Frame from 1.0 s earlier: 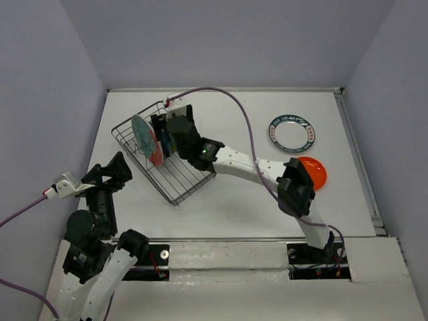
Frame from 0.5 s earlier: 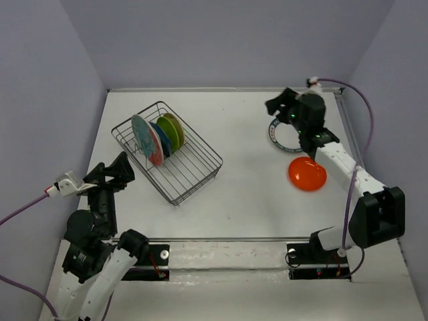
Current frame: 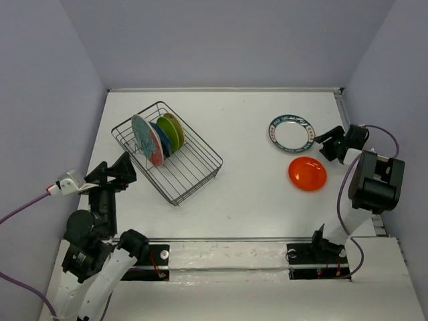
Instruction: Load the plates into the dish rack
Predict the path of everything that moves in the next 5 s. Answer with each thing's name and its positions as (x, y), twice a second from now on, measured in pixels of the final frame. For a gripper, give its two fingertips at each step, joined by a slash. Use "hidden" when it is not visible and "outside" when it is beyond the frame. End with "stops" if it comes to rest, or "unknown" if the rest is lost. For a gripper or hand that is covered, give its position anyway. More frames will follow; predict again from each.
white plate with green lettered rim: (292, 133) (289, 130) (263, 82) (165, 79) (146, 116) (137, 133) (138, 144) (141, 145) stops
orange plate: (307, 173) (307, 173) (307, 173) (307, 173) (307, 173) (307, 173) (307, 173) (307, 173) (307, 173) (305, 171) (294, 155)
left gripper: (126, 152)/(104, 161) (127, 152)/(105, 161) (126, 150)/(104, 161) (106, 156)/(86, 168) (104, 156)/(85, 169) (103, 156)/(84, 169) (105, 156)/(86, 169) (107, 156)/(87, 168) (112, 156)/(93, 166) (116, 156)/(97, 165) (116, 156)/(97, 165)
right gripper: (314, 139)/(320, 150) (304, 137)/(307, 140) (285, 86)/(287, 91) (191, 76)/(194, 82) (155, 120)/(159, 119) (140, 141)/(144, 138) (140, 152)/(144, 149) (135, 153)/(150, 145) (243, 162)/(253, 165) (317, 174)/(321, 181) (304, 167)/(307, 170)

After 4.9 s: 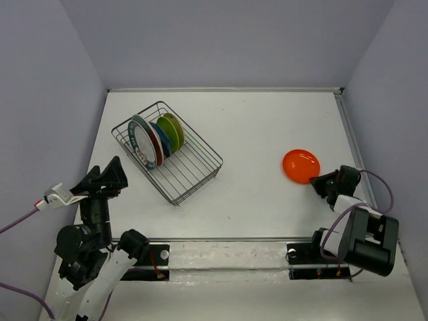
orange plate: (301, 167) (276, 124) (164, 130) (129, 132) (131, 141) (132, 143) (131, 142) (131, 145) (135, 148) stops
left gripper: (116, 156)/(97, 165) (116, 156)/(97, 165) (113, 154)/(93, 166) (110, 155)/(90, 167) (110, 155)/(90, 167) (110, 155)/(90, 167) (110, 155)/(90, 167) (112, 153)/(92, 166) (112, 153)/(92, 166) (116, 151)/(95, 162) (136, 150)/(113, 158)
right gripper: (309, 179)/(312, 182) (291, 136)/(293, 140) (171, 140)/(175, 139) (135, 143)/(139, 140) (136, 150)/(140, 148) (136, 153)/(140, 150) (136, 152)/(140, 149) (137, 155)/(141, 152) (137, 160)/(148, 153) (147, 147)/(160, 143) (216, 147)/(221, 160)

